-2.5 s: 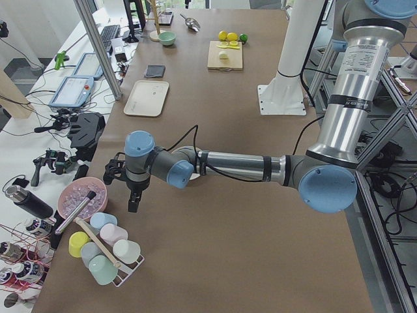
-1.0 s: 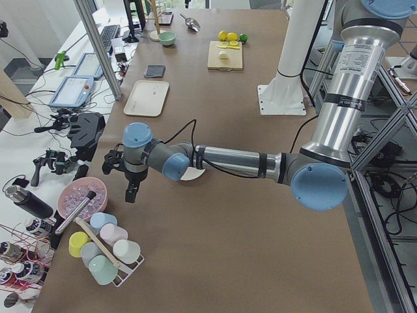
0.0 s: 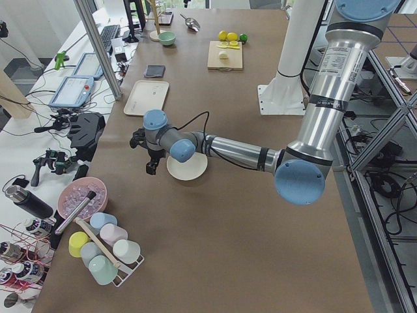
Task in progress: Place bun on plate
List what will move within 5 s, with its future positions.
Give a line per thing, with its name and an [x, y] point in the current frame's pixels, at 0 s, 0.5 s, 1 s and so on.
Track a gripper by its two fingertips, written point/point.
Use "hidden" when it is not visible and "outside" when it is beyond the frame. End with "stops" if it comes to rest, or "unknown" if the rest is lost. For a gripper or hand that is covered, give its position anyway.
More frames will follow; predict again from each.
round cream plate: [187, 165] [187, 165] [187, 165] [187, 164] [186, 163] hidden hidden hidden [212, 92] stops
robot's left gripper: [154, 174]/[163, 159] [166, 178]/[176, 164] [170, 182]/[178, 169] [172, 182]/[178, 172] [175, 176]/[176, 175] [177, 169]/[177, 169] [172, 143]/[173, 142] [184, 113]/[184, 113] [203, 104]/[203, 104] [208, 103]/[208, 102] [195, 106]/[201, 97]

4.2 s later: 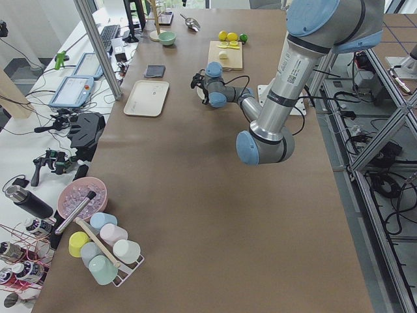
robot's left gripper: [207, 103]/[207, 102] [204, 105]/[206, 102] [185, 107]/[193, 95] [164, 114]/[173, 101] [158, 119]/[168, 106] [155, 122]/[165, 109] stops
robot's right gripper: [185, 7]/[189, 1] [184, 6]/outside [182, 5]/outside [182, 12]/[186, 7] [191, 35]/[194, 29] [206, 52]/[208, 45] [217, 55]/[218, 47] [221, 58]/[221, 50] [222, 58]/[222, 52] [222, 57]/[222, 55] [217, 53]/[217, 52]

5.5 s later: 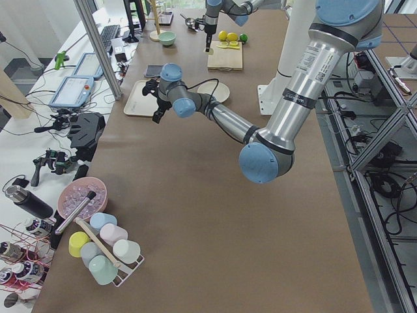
small pale bun: [209, 51] [210, 60] [210, 70] [211, 79] [211, 89] hidden hidden hidden hidden hidden hidden
robot's left gripper: [157, 122]/[167, 111] [161, 118]/[171, 107] [163, 116]/[173, 105] [166, 116]/[176, 104] [167, 115]/[177, 104] [167, 117]/[177, 106] [167, 118]/[177, 107] [166, 117]/[176, 106] [164, 115]/[174, 104] [149, 121]/[158, 108] [133, 136]/[139, 121]
robot's right gripper: [207, 52]/[207, 51] [200, 60]/[200, 59] [204, 69]/[204, 68] [209, 80]/[209, 79] [210, 89]/[209, 89] [211, 93]/[208, 89] [212, 91]/[208, 85] [204, 77]/[201, 71] [190, 52]/[188, 47] [183, 28]/[182, 23] [191, 17]/[190, 11]

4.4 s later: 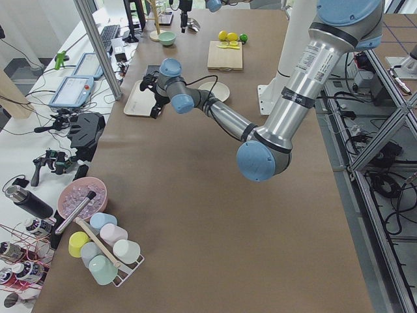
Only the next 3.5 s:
robot's left gripper: [154, 118]/[163, 106] [136, 132]/[143, 117] [127, 152]/[132, 135] [123, 168]/[127, 150] [125, 187]/[126, 167] [126, 199]/[125, 178] [127, 207]/[125, 186] [130, 208]/[127, 186]
robot's right gripper: [183, 33]/[182, 29] [188, 19]/[187, 14] [195, 14]/[195, 8] [197, 13]/[196, 7] [196, 10]/[196, 4] [193, 10]/[193, 4] stops

